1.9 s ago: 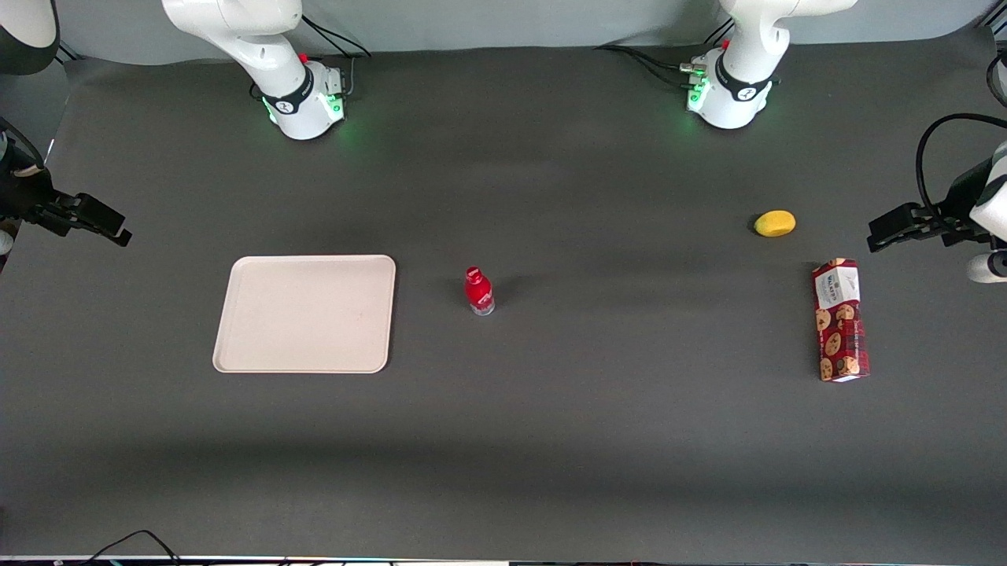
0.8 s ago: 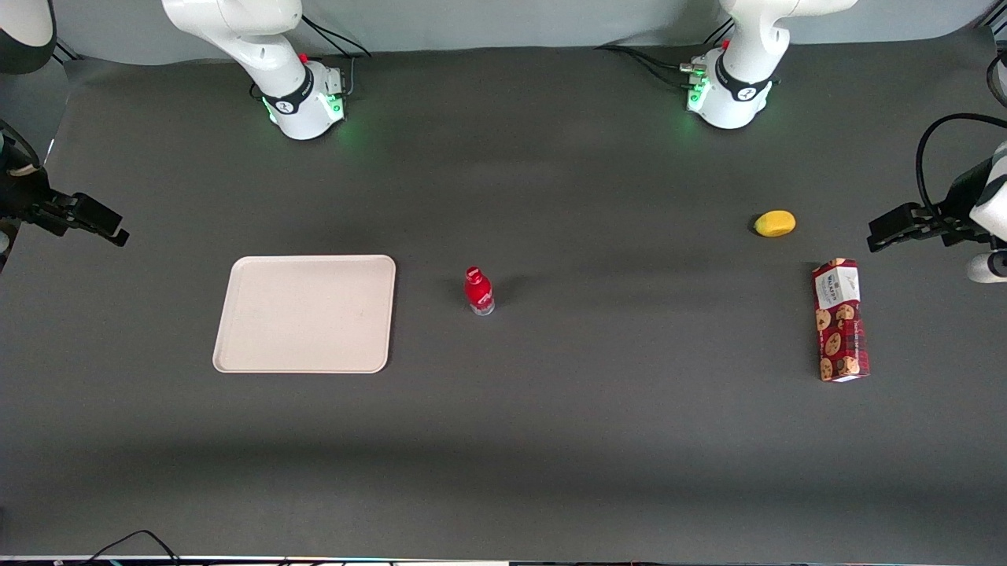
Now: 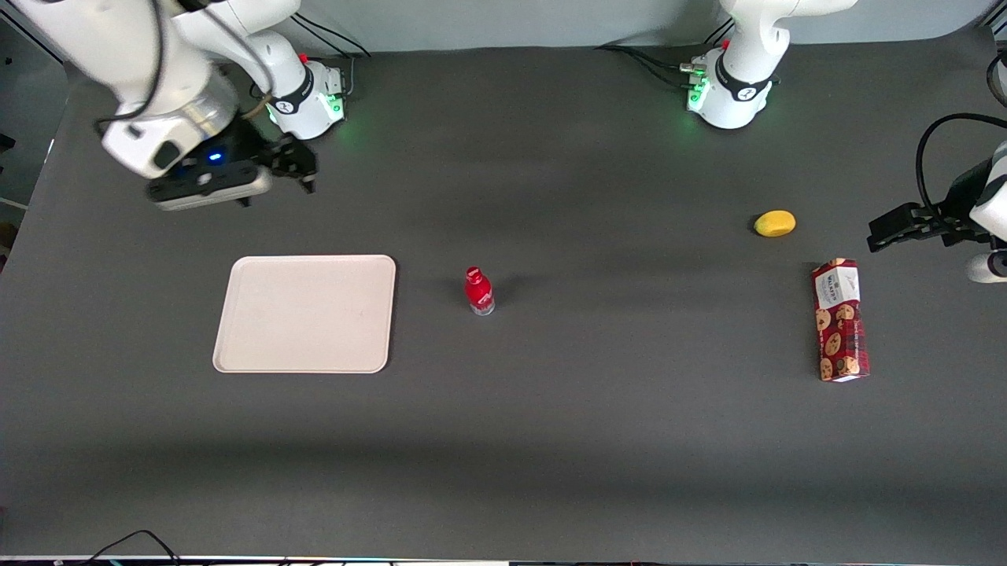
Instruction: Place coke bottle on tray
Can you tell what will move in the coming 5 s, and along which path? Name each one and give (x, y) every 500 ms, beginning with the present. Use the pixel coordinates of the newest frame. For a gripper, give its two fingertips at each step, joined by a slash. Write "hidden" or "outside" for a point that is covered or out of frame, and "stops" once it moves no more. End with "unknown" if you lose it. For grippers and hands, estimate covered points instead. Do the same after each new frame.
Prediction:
gripper: (245, 203)/(304, 191) (384, 183)/(441, 174) (439, 252)/(490, 246) (449, 277)/(496, 272) (449, 281)/(494, 276) (459, 276)/(503, 270) (457, 278)/(501, 271) (459, 280)/(498, 274) (469, 280)/(489, 277) (470, 275)/(483, 273) (468, 270)/(473, 269)

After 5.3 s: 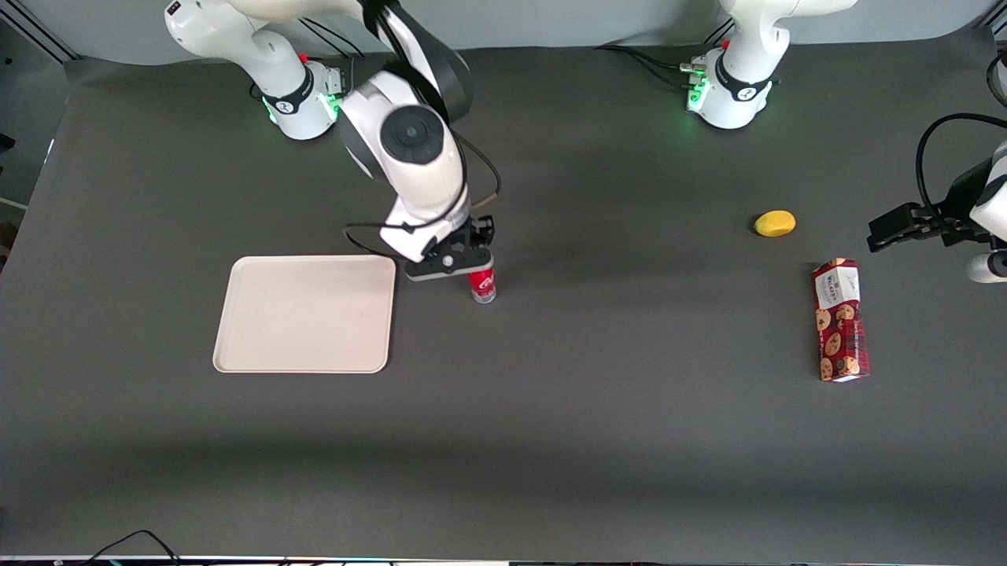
red coke bottle: (480, 278) (480, 278) (480, 278) (480, 278) (480, 278) (480, 278) (480, 278) (480, 278) (480, 278) (448, 265) (356, 287)
gripper: (443, 257)/(474, 252) (388, 173)/(449, 161) (375, 154)/(439, 142) (441, 246)/(491, 237) (452, 268)/(497, 260) (455, 269)/(499, 262) (455, 268)/(497, 261) (468, 268)/(486, 265) (469, 269)/(487, 265) (434, 237)/(455, 231) (347, 275)/(370, 270)

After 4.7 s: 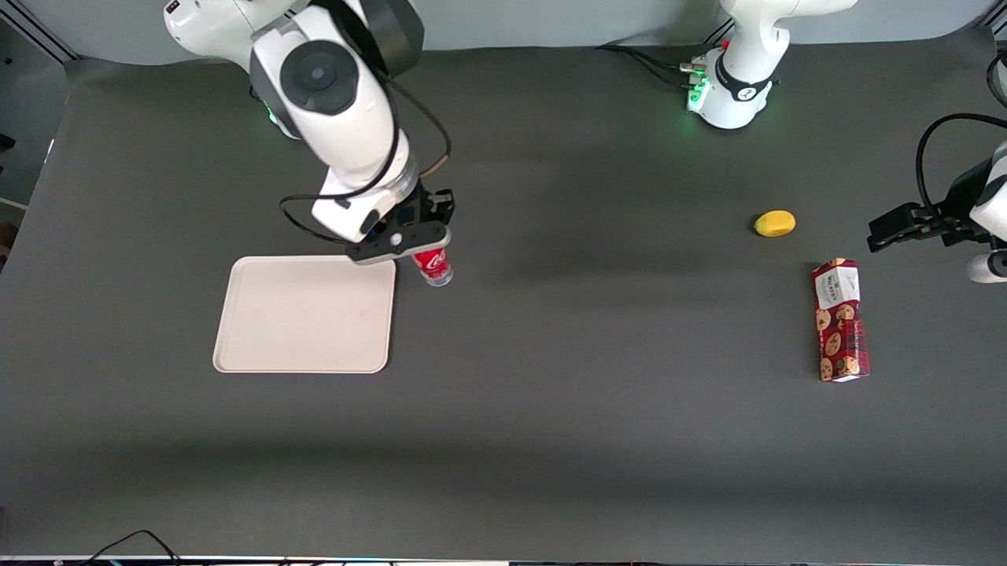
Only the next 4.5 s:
red coke bottle: (430, 259) (301, 307) (220, 305) (213, 308) (222, 311) stops
gripper: (409, 240)/(431, 235) (277, 294)/(299, 289) (185, 295)/(205, 288) (187, 297)/(205, 290) (198, 303)/(215, 296) (193, 311)/(218, 300) (176, 315)/(218, 296) (163, 304)/(212, 289) (83, 247)/(143, 235) (82, 232)/(139, 229)

